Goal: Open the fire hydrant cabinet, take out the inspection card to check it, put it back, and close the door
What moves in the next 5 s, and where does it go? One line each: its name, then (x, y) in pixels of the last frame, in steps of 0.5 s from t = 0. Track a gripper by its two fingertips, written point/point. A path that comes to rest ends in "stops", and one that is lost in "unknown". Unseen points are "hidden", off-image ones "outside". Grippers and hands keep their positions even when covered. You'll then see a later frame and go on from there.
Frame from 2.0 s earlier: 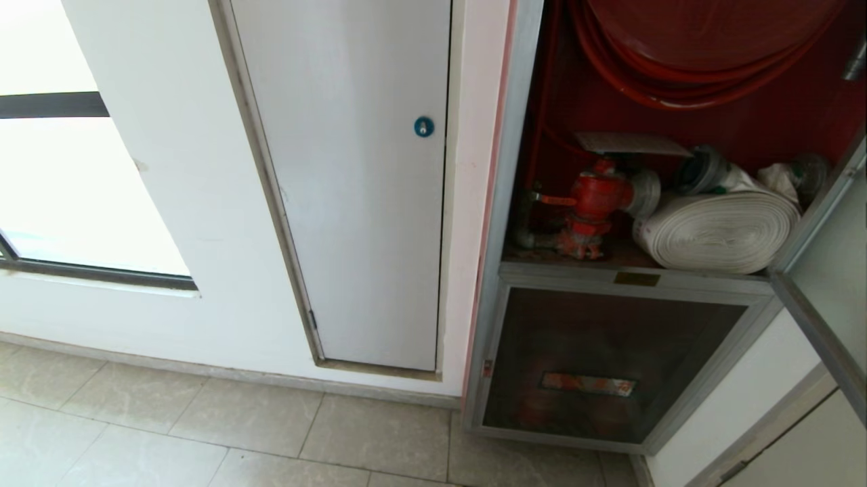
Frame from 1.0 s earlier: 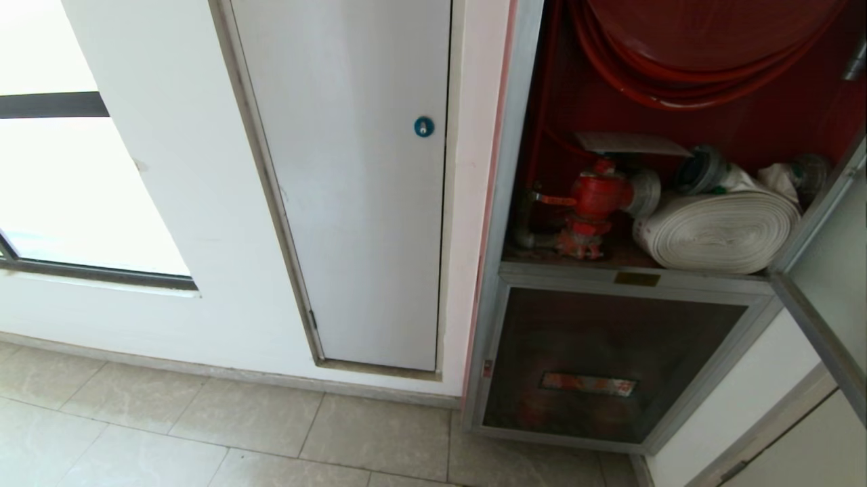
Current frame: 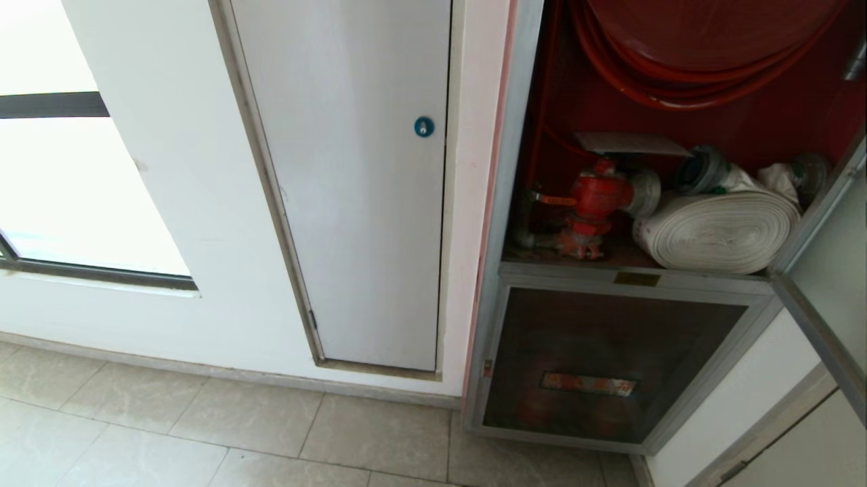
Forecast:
inspection card in plastic sleeve: (633, 143) (633, 143) (633, 143) (648, 152) (668, 164) (702, 185) (752, 215) (782, 233) stops
metal-framed glass cabinet door: (839, 280) (839, 280) (839, 280) (845, 298) (853, 323) (859, 337) hidden hidden hidden hidden hidden

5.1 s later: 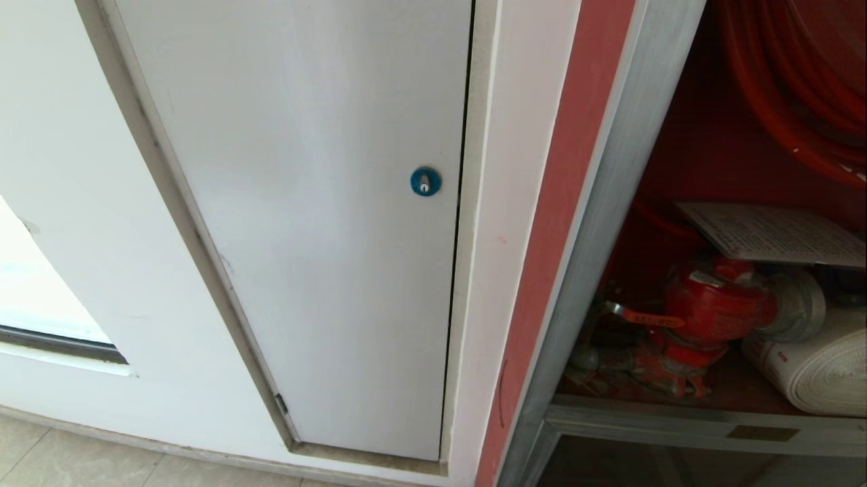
robot's right gripper: outside outside outside outside outside outside outside outside outside (852, 346)/outside (826, 329)/outside

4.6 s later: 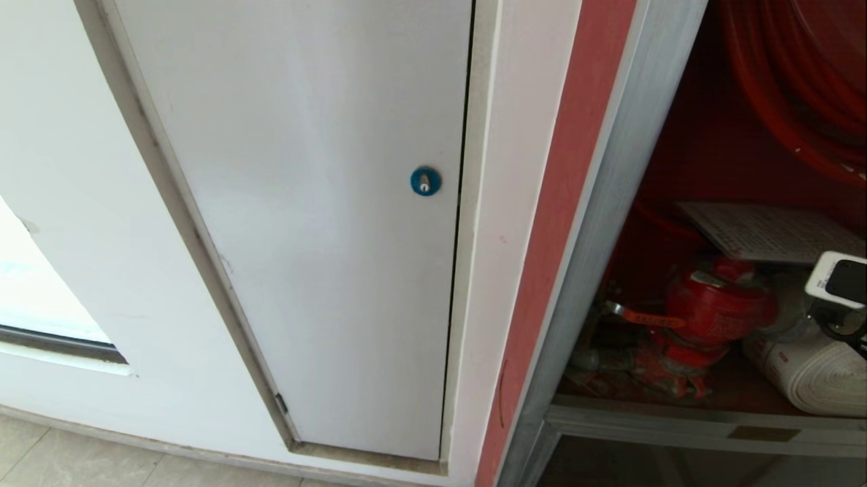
inspection card in plastic sleeve: (782, 233) (782, 233) (782, 233) (790, 224) (810, 234) (809, 254) (818, 251) (837, 235) (833, 253) (814, 284) (796, 295)
robot's right gripper: (845, 341)/outside (824, 327)/outside (836, 296)/(858, 256) (844, 274)/(845, 272) (865, 284)/(866, 283) outside outside outside outside outside outside

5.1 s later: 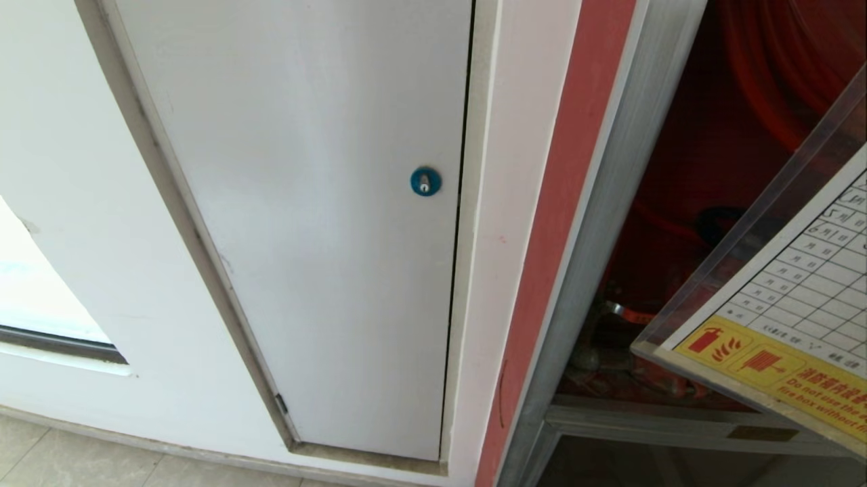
inspection card in plastic sleeve: (791, 295) (751, 215) (686, 216) (624, 227) (580, 234) (558, 240) (552, 250) (591, 255) (633, 246) (646, 233) (637, 210)
robot's right gripper: outside (813, 380)/(811, 377) (693, 356)/(692, 354) (622, 371)/(621, 369) (589, 373)/(588, 370) (581, 379)/(580, 377) (577, 403)/(577, 400) (614, 442)/(612, 437) (664, 480)/(662, 475) (685, 475)/(682, 469) (673, 432)/(670, 426)

